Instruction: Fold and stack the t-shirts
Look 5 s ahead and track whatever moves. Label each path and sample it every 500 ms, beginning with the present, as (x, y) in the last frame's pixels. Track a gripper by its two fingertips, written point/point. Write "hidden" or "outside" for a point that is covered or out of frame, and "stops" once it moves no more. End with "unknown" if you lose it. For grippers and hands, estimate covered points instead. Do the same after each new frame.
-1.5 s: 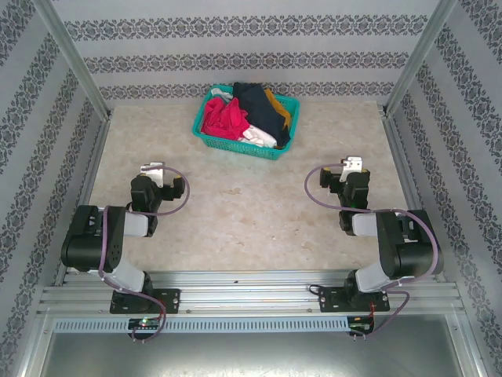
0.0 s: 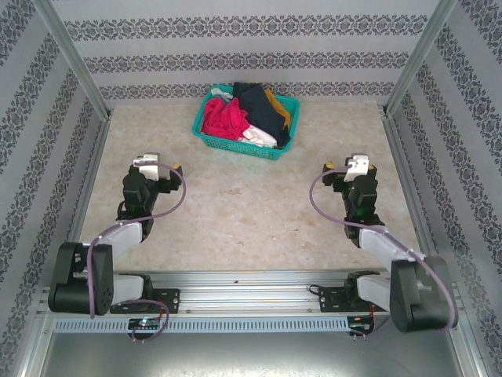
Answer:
teal laundry basket: (246, 122) (246, 122) (246, 122) (246, 122) (246, 121) (264, 125) (336, 135) (379, 141) stops
navy t-shirt: (261, 112) (261, 112) (261, 112) (261, 112) (261, 112) (277, 112) (343, 127) (383, 138) (385, 140) stops
left gripper: (136, 163)/(177, 166) (159, 169)/(195, 179) (182, 174)/(214, 192) (182, 177)/(214, 194) (183, 177)/(215, 195) (204, 180)/(231, 203) (222, 176)/(246, 201) (236, 173)/(258, 200) (244, 173)/(265, 200) (252, 172)/(272, 200) (254, 172)/(274, 200)
right gripper: (328, 164)/(372, 167) (284, 154)/(318, 146) (240, 143)/(264, 126) (237, 146)/(253, 134) (239, 147)/(246, 141) (250, 152)/(256, 146) (304, 148)/(309, 145) (342, 143)/(351, 142) (355, 134)/(375, 136) (369, 126)/(398, 129) (378, 127)/(397, 130)

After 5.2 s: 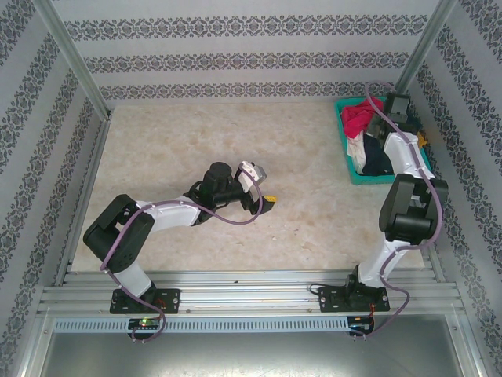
navy t-shirt: (387, 142) (368, 120) (349, 97) (273, 110) (226, 145) (217, 159) (218, 158) (219, 158) (239, 152) (242, 153) (232, 102)
left gripper: (254, 172)/(275, 200) (245, 166)/(268, 191) (236, 159)/(261, 183) (189, 160)/(222, 175) (158, 178)/(192, 176) (166, 196)/(190, 179) (177, 195)/(194, 180) (181, 186)/(185, 183) (163, 159)/(167, 155) (150, 130)/(154, 125) (138, 89)/(142, 83)
right gripper: (380, 129)/(394, 130) (367, 89)/(376, 88) (353, 50)/(358, 46) (272, 72)/(276, 67) (228, 119)/(231, 110) (243, 150)/(246, 136) (246, 169)/(248, 158) (264, 156)/(265, 152) (301, 133)/(302, 128) (314, 107)/(317, 102) (312, 62)/(316, 56)

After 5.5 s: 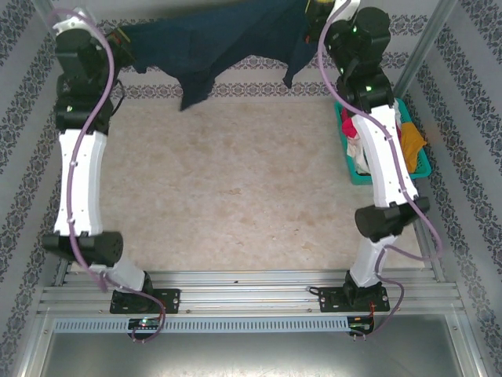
navy t-shirt: (220, 38) (220, 141) (222, 167) (222, 167) (225, 174) stops
left gripper: (126, 44)/(130, 38) (155, 174)/(159, 170) (153, 205)/(173, 187) (158, 202)/(179, 181) (160, 217)/(181, 194) (155, 221)/(176, 196) (154, 223)/(169, 205) (155, 226)/(165, 215) (155, 226)/(163, 217) (155, 225)/(160, 220) (154, 225)/(159, 221)
right gripper: (308, 11)/(312, 6) (285, 161)/(285, 156) (272, 184)/(275, 171) (271, 183)/(275, 168) (276, 192)/(281, 178) (282, 193)/(288, 179) (285, 193)/(290, 178) (284, 191)/(289, 178) (282, 188)/(287, 177) stops

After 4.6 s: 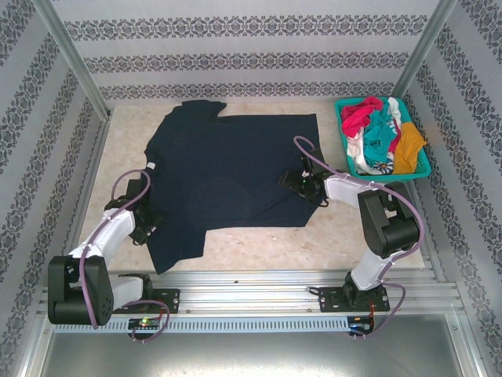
left gripper: (155, 225)/(160, 221) (154, 225)/(158, 221) (153, 225)/(157, 221) (153, 225)/(157, 221) (154, 222)/(158, 218) (156, 206)/(160, 202) (157, 200)/(161, 196) (157, 200)/(161, 196) (157, 202)/(161, 198) (157, 205)/(161, 201) (157, 208)/(161, 204)
right gripper: (280, 184)/(284, 176) (282, 188)/(287, 178) (287, 194)/(293, 181) (293, 204)/(297, 195) (288, 206)/(290, 201) (276, 194)/(280, 183) (280, 192)/(284, 181) (282, 192)/(285, 186) (288, 199)/(290, 194) (296, 209)/(298, 204) (304, 220)/(307, 215)

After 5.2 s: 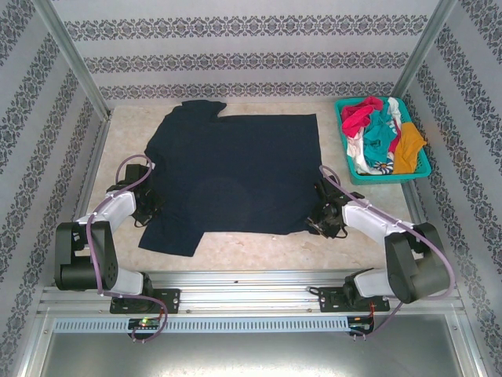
navy t-shirt: (228, 177) (228, 177) (228, 177) (229, 174) (229, 171) (230, 163) (230, 160) (229, 157) (229, 153) stops
left gripper: (157, 210)/(161, 206) (157, 210)/(161, 206) (157, 210)/(161, 206) (155, 207)/(159, 203) (152, 203)/(156, 199) (151, 190)/(155, 186) (153, 177)/(157, 173) (155, 164)/(159, 160) (157, 155)/(161, 151) (158, 153)/(162, 148) (161, 155)/(174, 143)
right gripper: (307, 224)/(310, 219) (308, 227)/(311, 223) (309, 231)/(312, 226) (312, 225)/(315, 220) (316, 216)/(319, 212) (316, 200)/(319, 195) (311, 177)/(314, 172) (308, 162)/(311, 158) (307, 158)/(311, 154) (307, 158)/(311, 154) (299, 159)/(303, 150)

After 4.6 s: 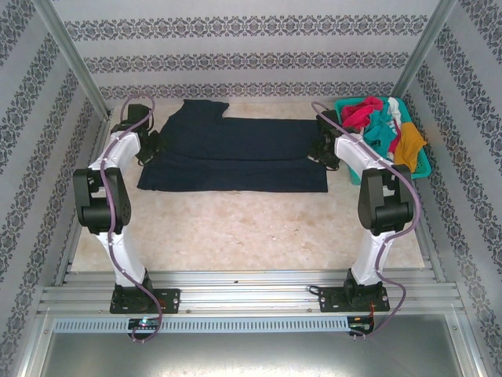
navy t-shirt: (229, 152) (229, 152) (229, 152) (230, 155) (229, 186) stops
left gripper: (158, 152)/(162, 148) (162, 156)/(177, 142) (166, 159)/(191, 137) (169, 172)/(194, 149) (162, 207)/(187, 182) (164, 182)/(184, 162) (167, 156)/(181, 142) (169, 141)/(178, 133) (170, 143)/(175, 139) stops
right gripper: (307, 158)/(311, 154) (297, 159)/(301, 149) (286, 160)/(291, 145) (284, 171)/(289, 156) (288, 202)/(293, 187) (283, 189)/(289, 175) (279, 177)/(285, 163) (276, 170)/(282, 156) (279, 166)/(286, 152) (292, 153)/(299, 140) (304, 143)/(311, 132)

